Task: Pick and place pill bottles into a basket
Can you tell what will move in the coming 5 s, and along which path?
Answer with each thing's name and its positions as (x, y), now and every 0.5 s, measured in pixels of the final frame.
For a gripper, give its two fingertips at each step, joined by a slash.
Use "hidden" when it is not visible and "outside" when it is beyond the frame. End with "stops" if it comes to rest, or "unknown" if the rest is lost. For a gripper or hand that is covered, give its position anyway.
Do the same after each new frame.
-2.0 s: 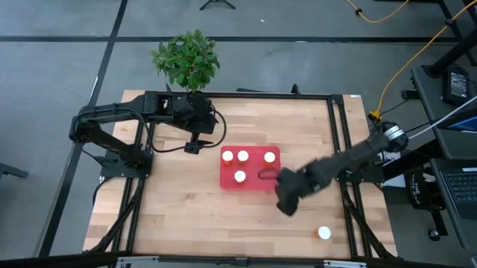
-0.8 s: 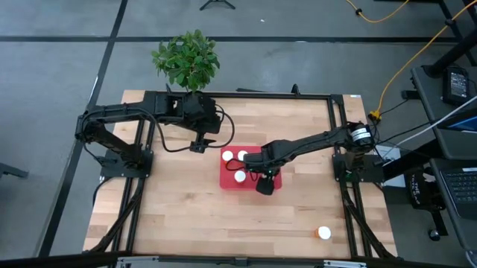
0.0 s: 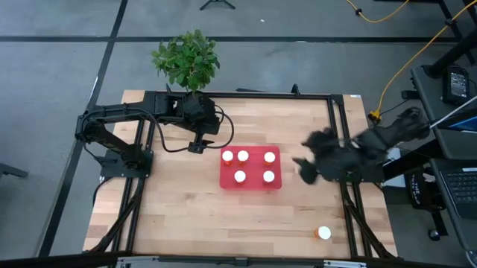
orange pill bottle with white cap: (322, 233) (322, 233) (322, 233) (322, 233) (322, 233) (322, 233) (322, 233) hidden (294, 198) (290, 199) (289, 197)
robot's left gripper: (218, 123)/(214, 141) (219, 120)/(217, 139) (220, 111)/(220, 130) (221, 114)/(220, 133) (220, 114)/(220, 133) (221, 114)/(220, 133) (221, 114)/(220, 133) (221, 115)/(220, 134) (221, 117)/(220, 136) (222, 119)/(220, 138) (221, 115)/(220, 136)
robot's right gripper: (292, 159)/(301, 145) (325, 202)/(329, 187) (329, 225)/(338, 212) (322, 238)/(336, 224) (316, 241)/(332, 228) (318, 242)/(333, 230) (321, 239)/(328, 233) (313, 218)/(319, 213) (285, 176)/(287, 172) (291, 191)/(295, 184) (290, 210)/(299, 199)

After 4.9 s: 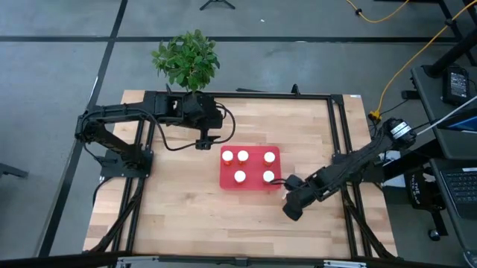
orange pill bottle with white cap: (289, 197) (287, 195) (284, 197) (282, 194) (280, 193) (286, 194) (290, 194) hidden hidden hidden (273, 145)
robot's left gripper: (221, 116)/(220, 136) (220, 115)/(219, 136) (220, 117)/(218, 137) (219, 117)/(218, 138) (219, 120)/(217, 140) (219, 120)/(217, 140) (219, 118)/(217, 138) (219, 118)/(217, 138) (217, 113)/(217, 133) (214, 105)/(217, 125) (227, 110)/(229, 132)
robot's right gripper: (289, 209)/(298, 199) (291, 209)/(298, 200) (284, 211)/(291, 203) (280, 209)/(288, 202) (279, 206)/(287, 200) (278, 200)/(289, 195) (283, 200)/(292, 195) (286, 201)/(292, 196) (285, 208)/(290, 202) (279, 186)/(285, 179) (269, 150)/(276, 141)

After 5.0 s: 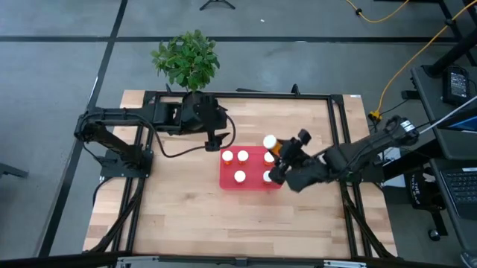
orange pill bottle with white cap: (273, 145) (264, 135) (261, 129) (264, 129) (266, 129) (267, 128) (267, 130) (267, 130) (266, 135) (265, 138) (265, 139)
robot's left gripper: (227, 110)/(229, 132) (244, 114)/(247, 138) (256, 118)/(260, 141) (241, 107)/(247, 128) (244, 112)/(249, 137) (251, 130)/(253, 154) (258, 131)/(260, 154) (257, 123)/(261, 146) (259, 120)/(263, 143) (263, 123)/(264, 148) (266, 129)/(265, 153)
robot's right gripper: (269, 150)/(276, 141) (256, 136)/(261, 126) (254, 136)/(258, 125) (258, 135)/(263, 124) (260, 134)/(264, 123) (260, 133)/(264, 122) (259, 135)/(263, 124) (259, 138)/(262, 127) (258, 144)/(261, 133) stops

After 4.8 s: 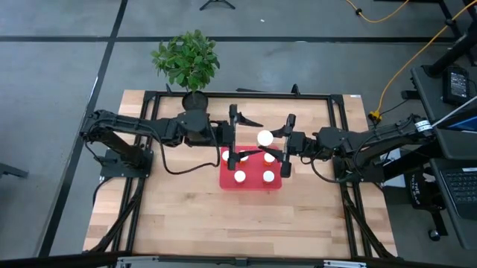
orange pill bottle with white cap: (265, 139) (265, 139) (265, 139) (265, 141) (264, 142) (263, 142) (263, 144) (262, 144) (258, 144) (252, 147) (254, 147)
robot's left gripper: (263, 127)/(263, 150) (267, 129)/(266, 153) (268, 130)/(267, 151) (268, 133)/(267, 150) (268, 135)/(265, 151) (264, 129)/(258, 147) (260, 136)/(248, 154) (255, 118)/(244, 138) (255, 124)/(244, 143) (254, 131)/(243, 149) (256, 138)/(244, 155)
robot's right gripper: (258, 146)/(260, 134) (258, 147)/(260, 135) (259, 147)/(260, 135) (258, 148)/(260, 136) (258, 149)/(260, 137) (258, 150)/(260, 139) (258, 152)/(259, 141) (258, 153)/(259, 142) (255, 153)/(256, 142) (250, 152)/(251, 141) (249, 154)/(250, 144)

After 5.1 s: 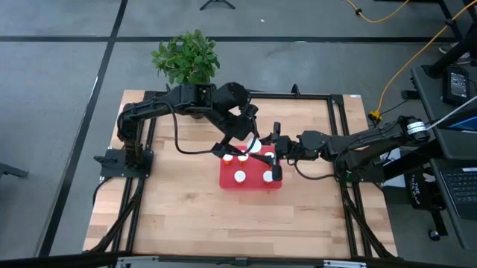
orange pill bottle with white cap: (254, 147) (254, 147) (254, 147) (254, 147) (254, 147) (253, 147) (256, 149) (262, 157) (265, 159) (261, 151) (254, 154)
robot's left gripper: (258, 138)/(246, 155) (260, 141)/(249, 156) (260, 141)/(250, 155) (258, 143)/(251, 153) (258, 143)/(251, 153) (257, 142)/(249, 152) (260, 144)/(253, 154) (264, 154)/(258, 162) (266, 153)/(261, 161) (273, 141)/(268, 151) (256, 148)/(252, 158)
robot's right gripper: (249, 155)/(250, 144) (249, 155)/(250, 144) (249, 156)/(250, 145) (249, 156)/(250, 145) (249, 156)/(250, 142) (254, 161)/(257, 146) (288, 146)/(292, 134) (310, 145)/(313, 133) (308, 151)/(311, 138) stops

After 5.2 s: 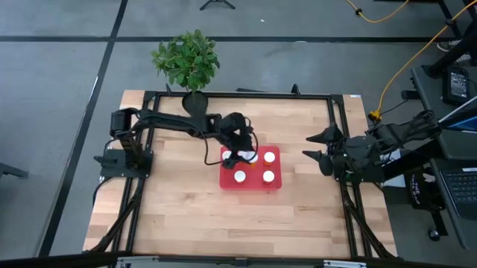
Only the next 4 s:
orange pill bottle with white cap: (252, 159) (255, 163) (258, 166) (259, 169) stops
robot's left gripper: (255, 154)/(250, 163) (258, 159)/(254, 168) (260, 161)/(256, 170) (260, 159)/(255, 172) (255, 139)/(250, 157) (218, 108)/(216, 129) (194, 93)/(199, 109) (195, 89)/(201, 105) (196, 87)/(203, 104)
robot's right gripper: (303, 152)/(307, 140) (302, 153)/(306, 140) (303, 155)/(306, 141) (303, 157)/(305, 143) (303, 157)/(306, 143) (300, 149)/(301, 132) (317, 135)/(320, 122) (315, 139)/(318, 127) (314, 138)/(317, 127)

